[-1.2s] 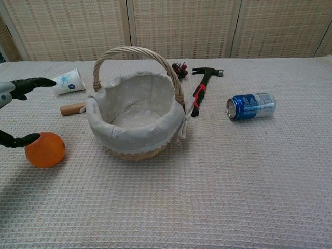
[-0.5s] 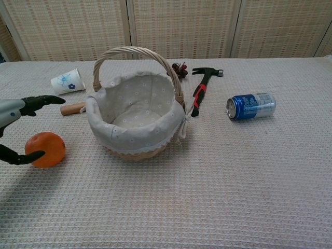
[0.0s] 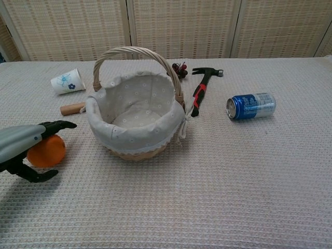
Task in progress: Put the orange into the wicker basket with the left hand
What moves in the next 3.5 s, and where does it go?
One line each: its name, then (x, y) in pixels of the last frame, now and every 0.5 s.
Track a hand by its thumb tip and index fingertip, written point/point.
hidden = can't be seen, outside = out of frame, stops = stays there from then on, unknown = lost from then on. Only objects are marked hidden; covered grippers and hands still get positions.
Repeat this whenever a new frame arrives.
orange: (45, 149) (48, 148) (25, 121) (29, 48) (89, 72) (106, 80) (128, 121) (128, 130)
left robot hand: (58, 172)/(77, 126) (66, 159)/(74, 142) (43, 133)/(48, 122) (54, 64)/(61, 51) (110, 86)/(113, 74) (126, 89)/(128, 78) (127, 104)/(128, 65) (83, 112)/(95, 66)

